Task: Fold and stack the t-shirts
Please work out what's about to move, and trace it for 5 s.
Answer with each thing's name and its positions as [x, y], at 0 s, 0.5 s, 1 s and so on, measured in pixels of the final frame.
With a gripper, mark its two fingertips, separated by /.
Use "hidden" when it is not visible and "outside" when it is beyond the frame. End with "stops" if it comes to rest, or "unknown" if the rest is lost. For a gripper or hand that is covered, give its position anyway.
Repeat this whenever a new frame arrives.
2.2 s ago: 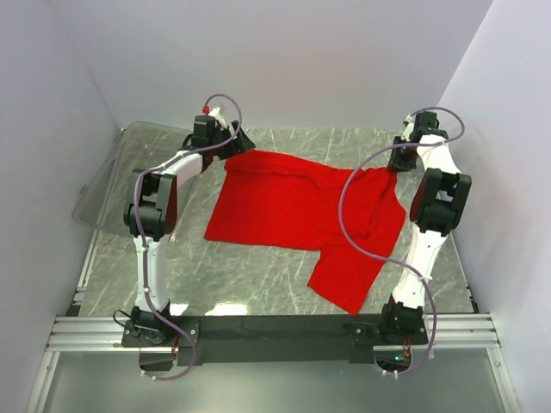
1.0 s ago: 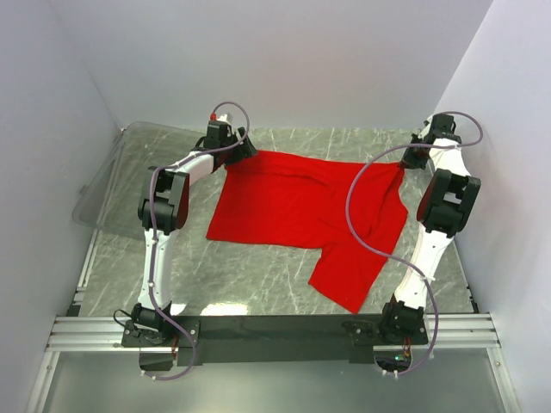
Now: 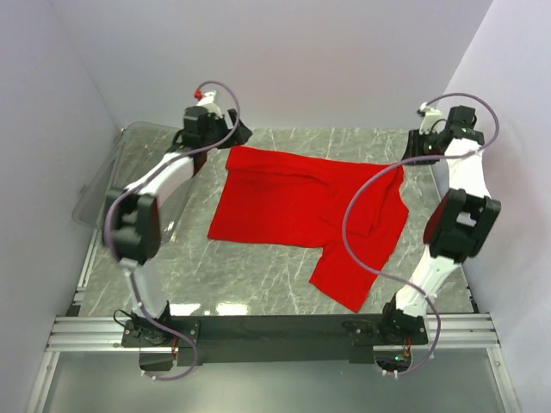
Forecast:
red t-shirt: [315, 213] [315, 213] [315, 213] [315, 213] [315, 213] [316, 212] [317, 211] [319, 210] [321, 208] [323, 205] [323, 199]
robot's left gripper: [232, 136]/[251, 133] [209, 196]/[230, 192] [207, 218]/[226, 211] [206, 223]/[223, 216] [205, 230]/[221, 223] [206, 234]/[221, 228] [211, 234]/[216, 232] [213, 222]/[213, 222] [214, 209]/[214, 209] [217, 200]/[217, 200] [218, 188]/[218, 188]
robot's right gripper: [400, 164]/[407, 163] [387, 257]/[389, 246] [384, 269]/[382, 258] [389, 260]/[389, 249] [389, 260]/[389, 250] [390, 259]/[389, 252] [389, 254]/[389, 254] [392, 244]/[392, 244] [396, 239]/[396, 239] [398, 234]/[398, 234] [399, 228]/[399, 228]

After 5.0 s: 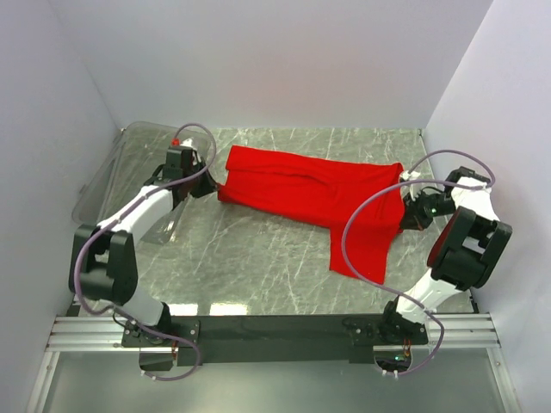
robot's left gripper: [219, 187]/[219, 187] [225, 178]/[225, 178] [222, 178]/[222, 178] [223, 181]/[223, 181] [223, 183]/[223, 183] [219, 189]/[219, 189] [220, 187]/[220, 187] [222, 187]/[222, 187] [224, 183]/[224, 183] [219, 180]/[230, 175] [216, 161]/[230, 156]
robot's right gripper: [399, 227]/[399, 227] [399, 217]/[399, 217] [400, 203]/[400, 203] [397, 203]/[397, 203] [397, 204]/[397, 204] [396, 213]/[396, 213] [397, 205]/[397, 205] [394, 205]/[394, 205] [394, 203]/[394, 203] [394, 201]/[400, 200] [391, 207]/[396, 202]

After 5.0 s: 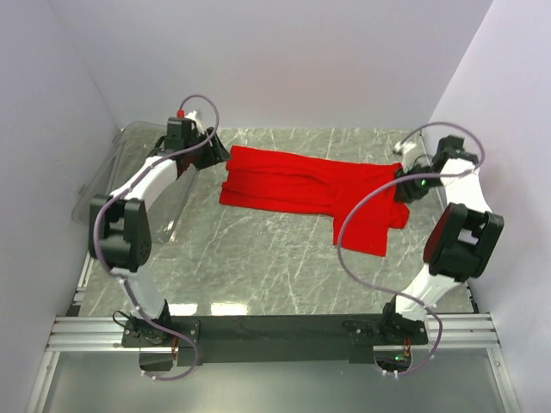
robot's left gripper: [217, 162]/[231, 157] [200, 166]/[219, 161] [194, 171]/[213, 165] [193, 174]/[212, 168] [193, 175]/[212, 169] [195, 177]/[213, 171] [196, 178]/[215, 172] stops
robot's right gripper: [393, 201]/[399, 197] [372, 264]/[374, 253] [370, 254]/[372, 246] [371, 219]/[371, 219] [371, 180]/[371, 180] [367, 172]/[367, 172] [367, 164]/[367, 164] [366, 157]/[368, 157] [367, 155]/[375, 152] [373, 164]/[381, 160] [372, 167]/[373, 167]

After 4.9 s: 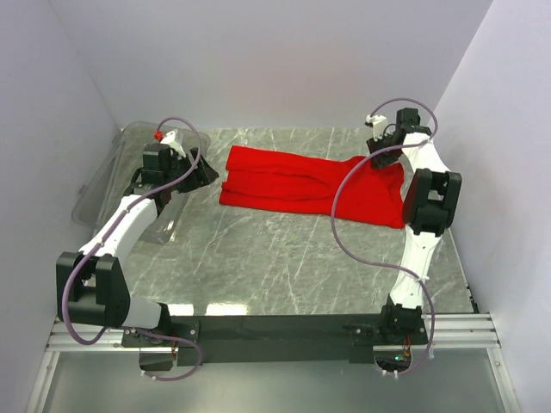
robot's left gripper: [199, 180]/[217, 174] [199, 180]/[217, 174] [199, 179]/[217, 173] [202, 183]/[220, 177] [224, 187]/[239, 183] [221, 193]/[235, 188] [224, 184]/[231, 180] [227, 182]/[227, 182] [221, 176]/[221, 176] [227, 163]/[227, 163] [224, 170]/[224, 170]
robot's right gripper: [371, 167]/[375, 165] [377, 160]/[377, 160] [376, 155]/[385, 153] [365, 178]/[368, 176] [363, 180]/[366, 178] [364, 182]/[368, 181] [365, 185]/[369, 184] stops

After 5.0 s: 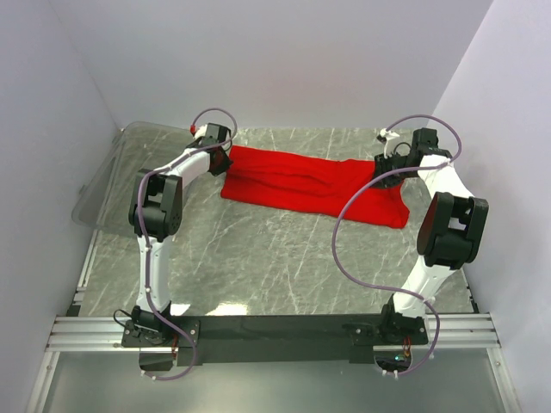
red t-shirt: [316, 185] [316, 185] [316, 185] [316, 185] [316, 185] [314, 188] [312, 193] [308, 202] [305, 213] [302, 219] [302, 219]
robot's left gripper: [224, 170]/[224, 170] [223, 166]/[223, 166] [220, 162]/[235, 155] [219, 197]/[232, 191] [219, 190]/[230, 185] [223, 194]/[224, 194] [223, 211]/[223, 211] [240, 264]/[240, 264] [229, 277]/[249, 276] [210, 235]/[231, 229] [211, 211]/[232, 206]
robot's right gripper: [369, 186]/[372, 184] [368, 188]/[371, 186] [367, 186]/[370, 184] [362, 195]/[366, 192] [363, 196]/[366, 194] [363, 196]/[366, 194] [363, 193]/[367, 191] [365, 197]/[369, 195] [380, 193]/[386, 192] [386, 192]/[393, 193] [391, 187]/[400, 189]

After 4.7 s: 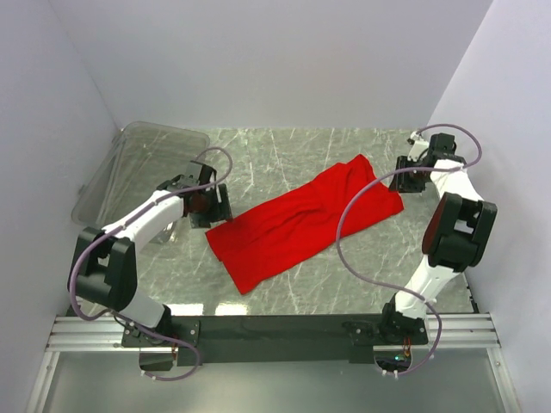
red t-shirt: [302, 219] [302, 219] [302, 219] [304, 217] [317, 207] [322, 203] stops
robot's left gripper: [211, 225]/[232, 220] [212, 207]/[233, 202] [209, 206]/[230, 201] [208, 204]/[229, 199] [211, 204]/[231, 199] [225, 212]/[244, 208] [229, 215]/[248, 215] [230, 227]/[247, 228] [254, 202]/[270, 203] [291, 179]/[304, 177] [299, 185]/[306, 184]
robot's right gripper: [389, 190]/[397, 191] [387, 191]/[396, 193] [381, 200]/[389, 201] [384, 194]/[384, 194] [389, 159]/[389, 159] [390, 161]/[402, 160] [358, 207]/[366, 198] [312, 267]/[311, 250] [336, 208]/[345, 195] [358, 206]/[371, 199] [360, 205]/[373, 199]

